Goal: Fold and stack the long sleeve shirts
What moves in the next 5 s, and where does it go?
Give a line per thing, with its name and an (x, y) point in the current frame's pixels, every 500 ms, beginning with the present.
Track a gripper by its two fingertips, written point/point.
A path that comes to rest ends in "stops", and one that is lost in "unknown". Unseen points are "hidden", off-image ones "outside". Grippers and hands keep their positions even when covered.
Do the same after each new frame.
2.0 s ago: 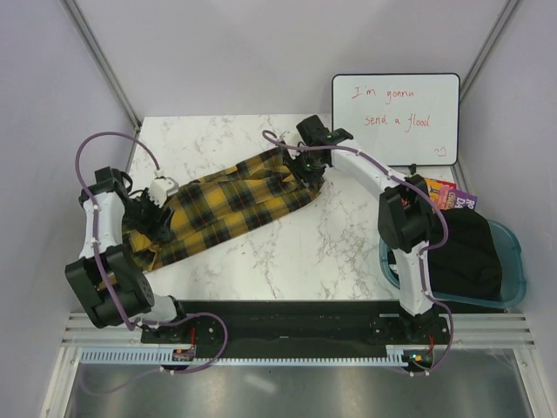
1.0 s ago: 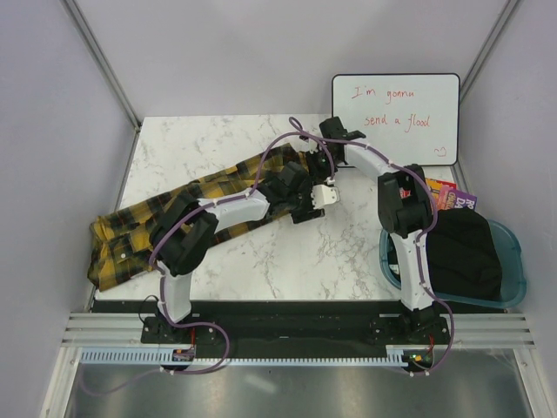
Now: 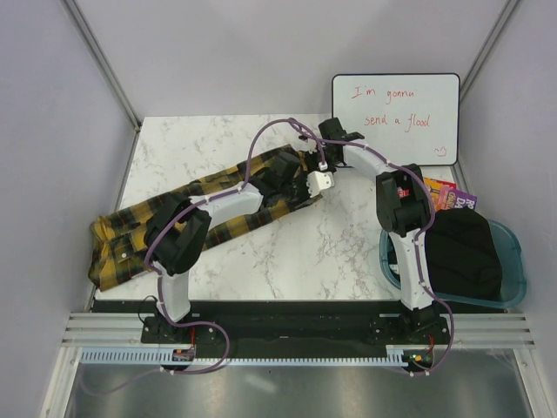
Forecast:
yellow plaid shirt: (204, 215) (204, 215) (204, 215) (204, 215) (204, 215) (203, 214) (203, 214) (203, 214) (203, 216) (211, 202) (228, 205)
robot's left gripper: (311, 198)/(312, 201) (255, 179)/(261, 186) (238, 174)/(244, 181) (238, 183)/(244, 190) (240, 186)/(240, 186) (228, 176)/(228, 176) (198, 186)/(208, 192) (174, 216)/(184, 222) (176, 228)/(184, 232) (173, 223)/(183, 230) (215, 244)/(218, 249)
robot's right gripper: (310, 185)/(311, 184) (307, 179)/(311, 177) (302, 171)/(308, 168) (295, 191)/(301, 187) (295, 183)/(295, 183) (292, 170)/(292, 170) (293, 177)/(293, 177) (295, 170)/(303, 164) (286, 197)/(289, 193) (290, 158)/(293, 155) (290, 132)/(301, 123)

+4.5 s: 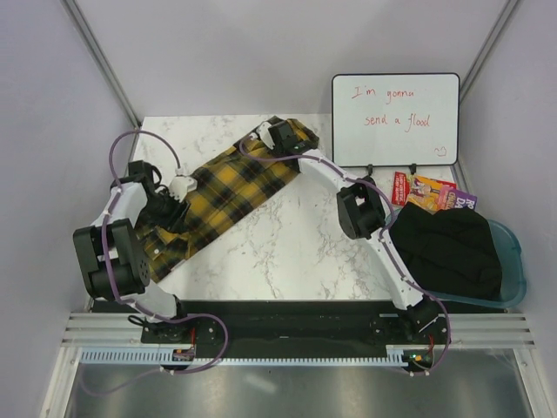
yellow plaid shirt: (211, 200) (230, 206) (248, 211) (256, 213) (256, 213) (256, 213) (256, 213) (260, 216) (270, 214) stops
robot's left gripper: (173, 225)/(182, 232) (222, 244)/(225, 249) (272, 224)/(276, 230) (235, 230)/(242, 241) (254, 247)/(256, 252) (229, 253)/(231, 255) (227, 231)/(231, 241) (233, 252)/(234, 252) (267, 262)/(267, 262) (253, 213)/(258, 240) (246, 243)/(247, 269)
robot's right gripper: (291, 156)/(294, 151) (291, 127)/(302, 118) (300, 160)/(308, 155) (282, 192)/(286, 189) (285, 204)/(289, 202) (287, 204)/(291, 202) (284, 203)/(288, 201) (292, 187)/(296, 185) (289, 172)/(292, 170) (284, 160)/(299, 150) (292, 188)/(300, 179)

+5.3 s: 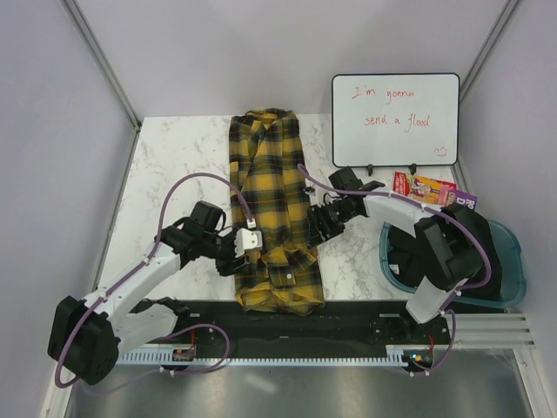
robot's left gripper: (246, 254)/(248, 270) (251, 256)/(252, 270) (273, 264)/(269, 279) (279, 270)/(273, 283) (280, 271)/(271, 287) (279, 276)/(279, 276) (274, 282)/(274, 282) (274, 271)/(261, 297) (258, 278)/(244, 305) stops
robot's right gripper: (308, 247)/(316, 243) (302, 254)/(306, 251) (304, 257)/(306, 256) (304, 261)/(305, 260) (304, 262)/(304, 262) (301, 261)/(301, 261) (297, 272)/(300, 271) (285, 226)/(287, 224) (275, 248)/(278, 245) (301, 249)/(301, 228) (329, 300)/(315, 274)

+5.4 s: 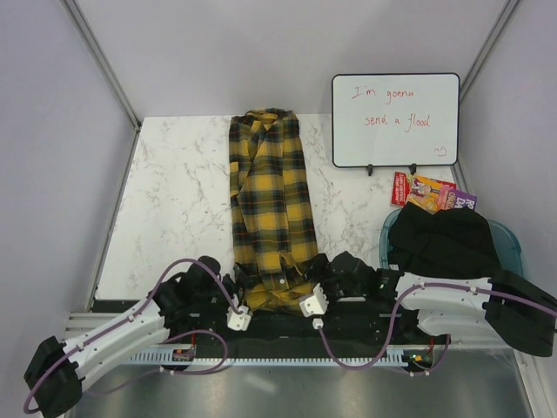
yellow plaid shirt: (273, 212) (273, 212) (273, 212) (273, 212) (273, 211) (273, 209) (271, 207) (270, 196) (270, 187) (270, 183) (270, 181)
robot's left gripper: (258, 275)/(248, 301) (260, 275)/(251, 300) (263, 274)/(254, 300) (272, 261)/(264, 288) (272, 277)/(263, 296) (266, 292)/(266, 292) (265, 284)/(265, 284) (260, 239)/(260, 239) (259, 206)/(259, 206) (259, 194)/(259, 194) (259, 188)/(259, 188)
robot's right gripper: (313, 291)/(302, 267) (312, 292)/(300, 270) (311, 294)/(298, 273) (312, 297)/(298, 275) (308, 294)/(300, 282) (305, 291)/(305, 291) (302, 270)/(302, 270) (300, 228)/(300, 228) (295, 196)/(295, 196) (294, 187)/(294, 187) (294, 183)/(294, 183)

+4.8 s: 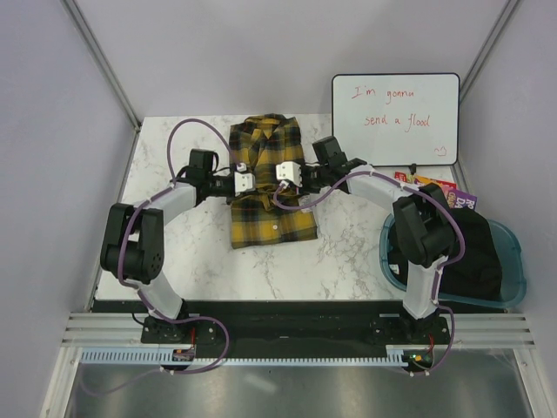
yellow plaid shirt: (270, 182) (270, 179) (271, 179) (271, 179) (271, 199) (272, 208) stops
robot's left gripper: (259, 191)/(259, 191) (256, 183)/(257, 189) (226, 132)/(236, 144) (246, 193)/(254, 201) (242, 233)/(251, 239) (229, 218)/(235, 230) (230, 220)/(232, 229) (232, 221)/(234, 232) (232, 222)/(234, 234) (237, 224)/(237, 224) (240, 215)/(240, 215)
robot's right gripper: (295, 187)/(295, 187) (296, 185)/(296, 179) (302, 142)/(310, 127) (288, 201)/(291, 199) (291, 232)/(294, 228) (295, 227)/(299, 222) (303, 215)/(310, 210) (300, 210)/(309, 204) (294, 212)/(302, 207) (302, 205)/(302, 205) (304, 202)/(304, 202)

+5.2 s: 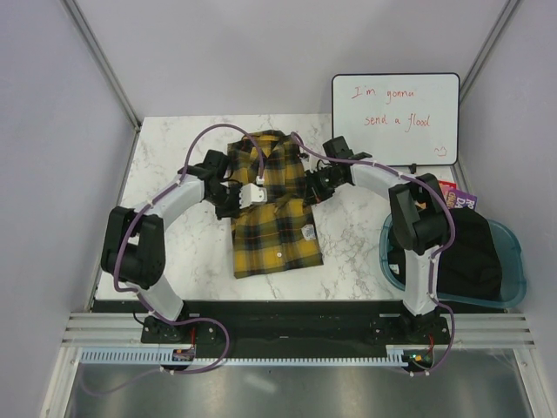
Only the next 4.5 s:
yellow plaid shirt: (272, 206) (272, 203) (272, 203) (271, 199) (270, 197) (270, 197) (271, 195) stops
robot's left gripper: (239, 216)/(239, 216) (226, 191)/(231, 200) (245, 223)/(254, 225) (247, 212)/(253, 205) (252, 208)/(260, 209) (254, 227)/(260, 219) (246, 223)/(252, 221) (229, 216)/(240, 214) (233, 212)/(239, 211) (239, 198)/(239, 198)
robot's right gripper: (305, 205)/(305, 205) (303, 192)/(313, 187) (279, 209)/(285, 206) (278, 212)/(282, 213) (279, 205)/(285, 202) (281, 242)/(287, 244) (278, 217)/(284, 214) (268, 192)/(278, 184) (265, 204)/(273, 195) (270, 195)/(270, 195)

